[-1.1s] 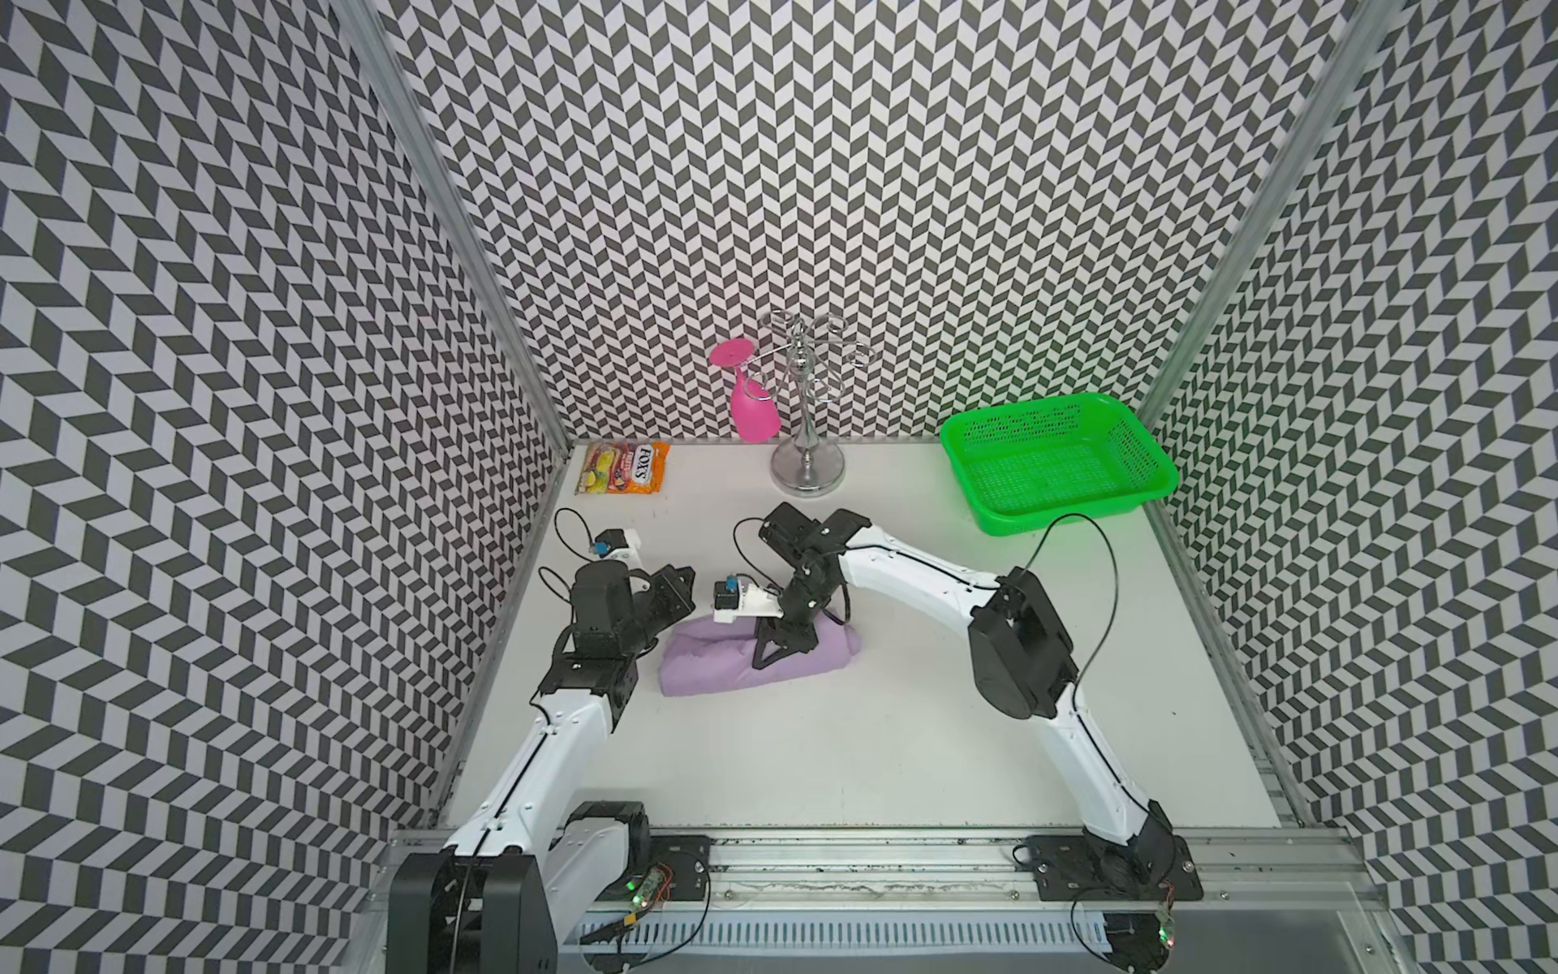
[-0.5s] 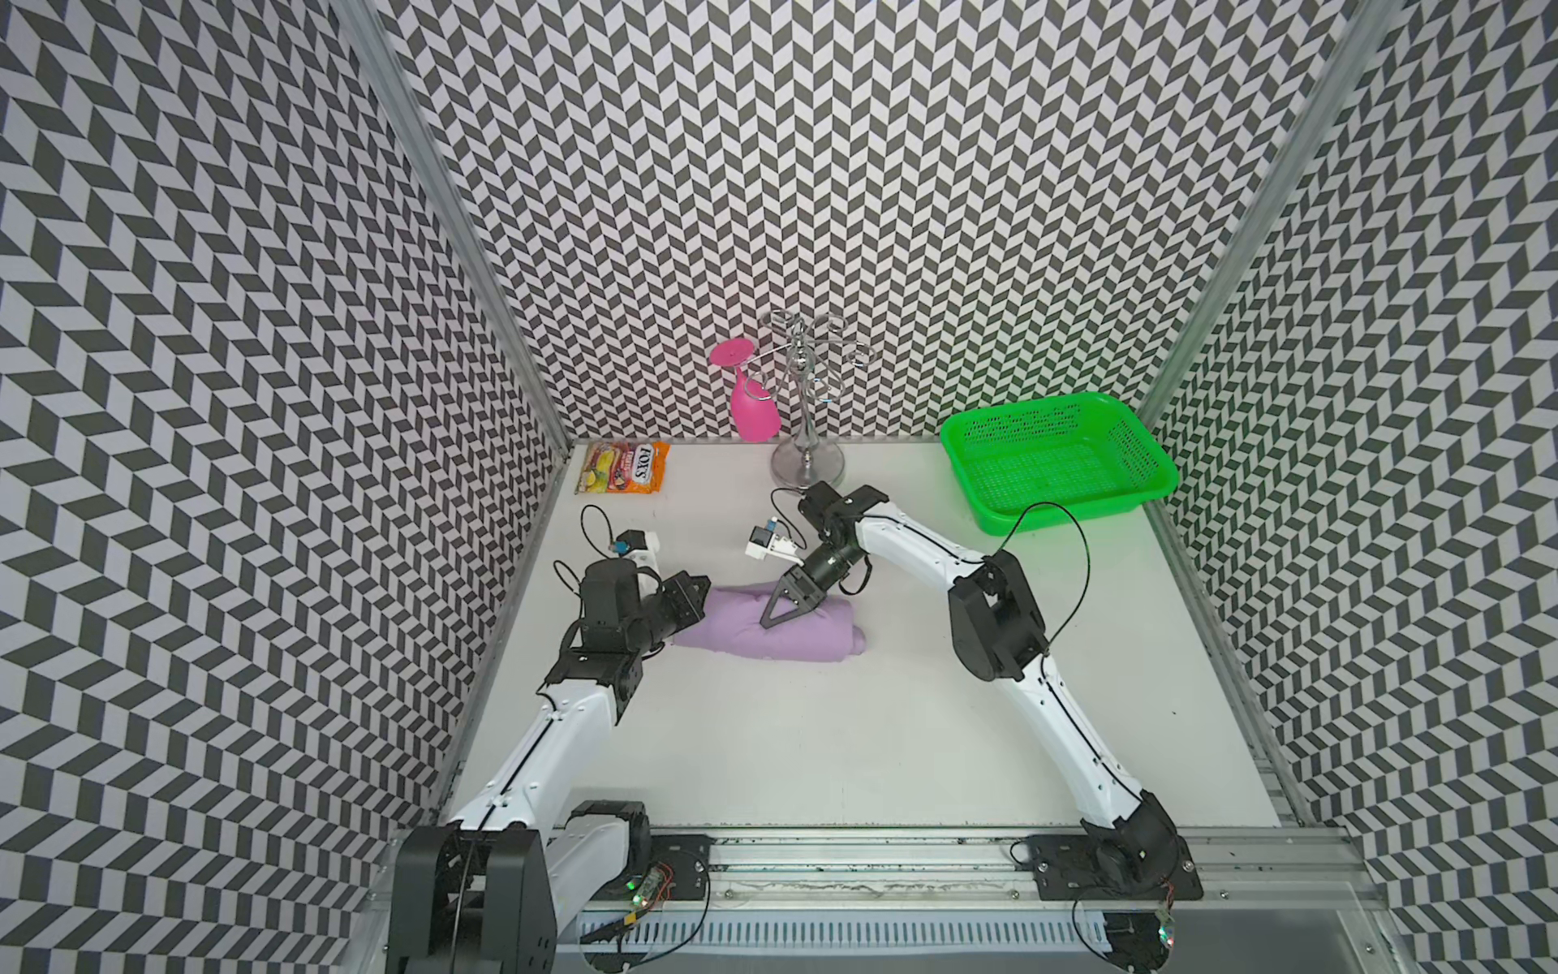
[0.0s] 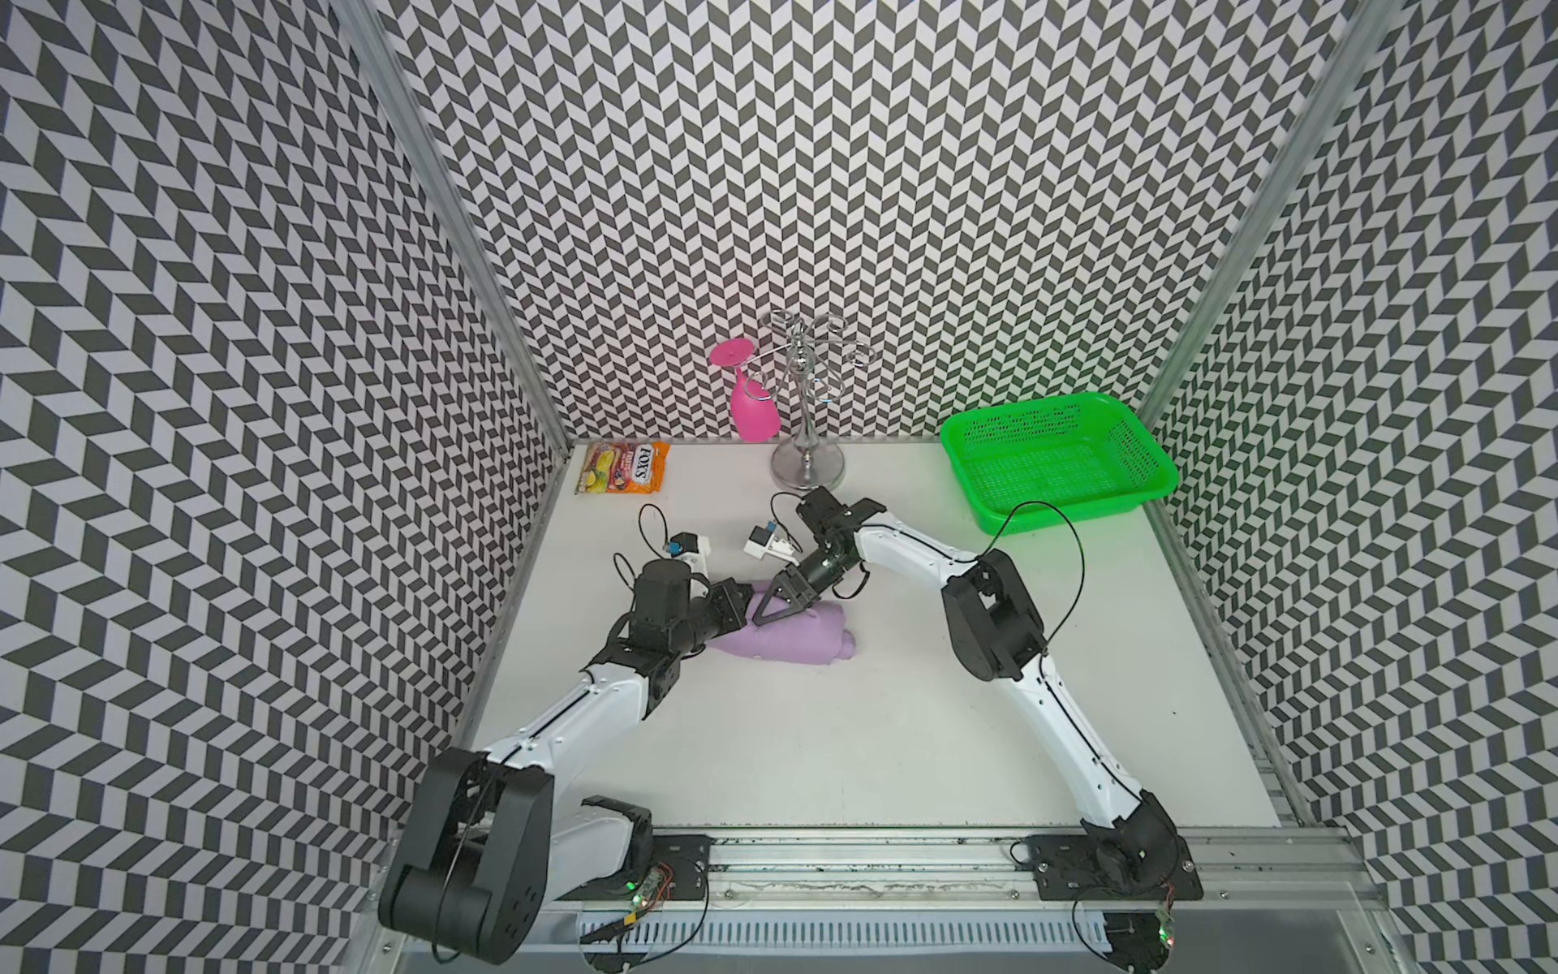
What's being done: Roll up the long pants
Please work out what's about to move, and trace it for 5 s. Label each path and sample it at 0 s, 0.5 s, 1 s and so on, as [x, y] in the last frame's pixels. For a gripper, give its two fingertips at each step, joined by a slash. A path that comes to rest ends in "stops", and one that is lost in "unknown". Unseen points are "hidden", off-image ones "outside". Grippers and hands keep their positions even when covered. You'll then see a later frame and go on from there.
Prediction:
purple long pants: [777, 628] [776, 630] [775, 624] [774, 623] [773, 623] [767, 622] [769, 630] [763, 635] [749, 636] [819, 572] [921, 451]
robot's left gripper: [749, 588]/[750, 588] [741, 580]/[742, 580] [739, 576]/[739, 576] [738, 576]/[739, 576] [730, 577]/[731, 577] [723, 578]/[724, 577] [723, 579]/[723, 578] [717, 582]/[718, 581] [702, 578]/[703, 577] [649, 525]/[650, 525] [668, 533]/[669, 532]
robot's right gripper: [755, 621]/[756, 621] [756, 622]/[759, 622] [778, 584]/[781, 582] [770, 607]/[771, 606] [789, 619]/[790, 618] [764, 633]/[789, 585] [749, 636]/[762, 579] [743, 646]/[749, 606] [729, 634]/[730, 623] [833, 560]/[838, 553] [907, 458]/[915, 454]

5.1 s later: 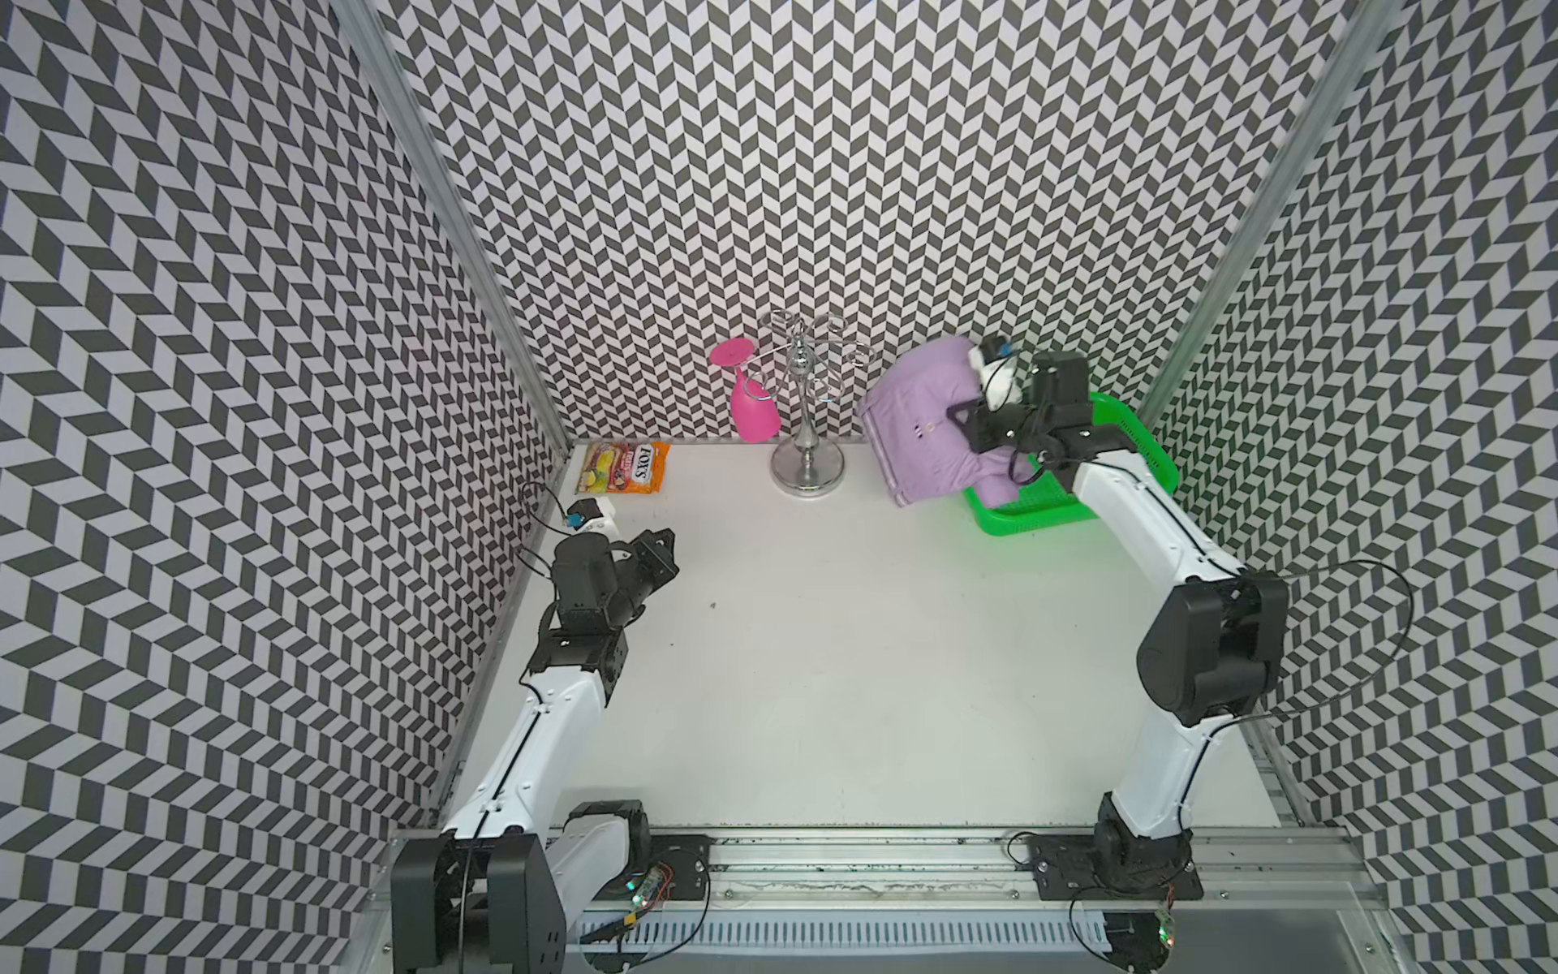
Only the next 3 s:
purple long pants: [940, 426] [1053, 366] [1074, 423] [1030, 453] [1020, 453] stops
robot's left gripper: [670, 533]/[671, 533] [684, 543]/[684, 542] [699, 553]/[699, 553] [709, 564]/[710, 563] [703, 557]/[715, 549] [590, 561]/[636, 535] [626, 580]/[675, 575]
robot's right gripper: [948, 413]/[957, 409] [1091, 316]/[1105, 313] [1087, 400]/[1099, 395] [1001, 448]/[1010, 443] [974, 458]/[1014, 439] [1071, 498]/[1138, 509] [1039, 552]/[1100, 556]

